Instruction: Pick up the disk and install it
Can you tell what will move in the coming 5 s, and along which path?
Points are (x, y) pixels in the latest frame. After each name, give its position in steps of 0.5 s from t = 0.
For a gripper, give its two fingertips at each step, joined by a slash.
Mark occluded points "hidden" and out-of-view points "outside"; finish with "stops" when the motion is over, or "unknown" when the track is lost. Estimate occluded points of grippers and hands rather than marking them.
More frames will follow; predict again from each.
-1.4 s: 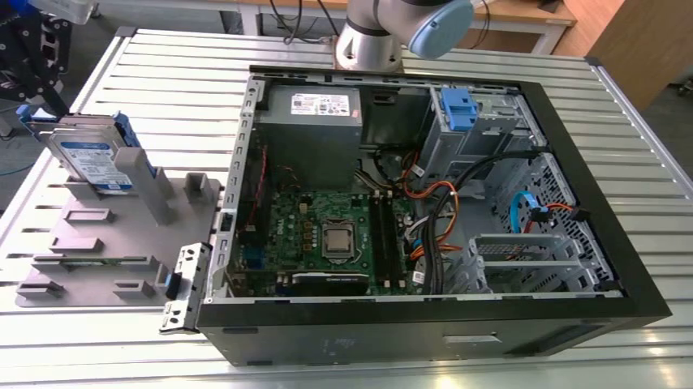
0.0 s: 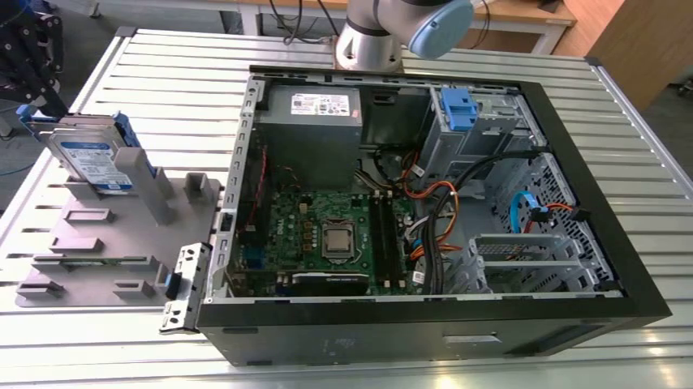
gripper: (60, 115)/(60, 115) (60, 115)/(60, 115) (60, 115)/(60, 115) (60, 115)/(60, 115) (65, 115)/(64, 115) (72, 115)/(71, 116) stops

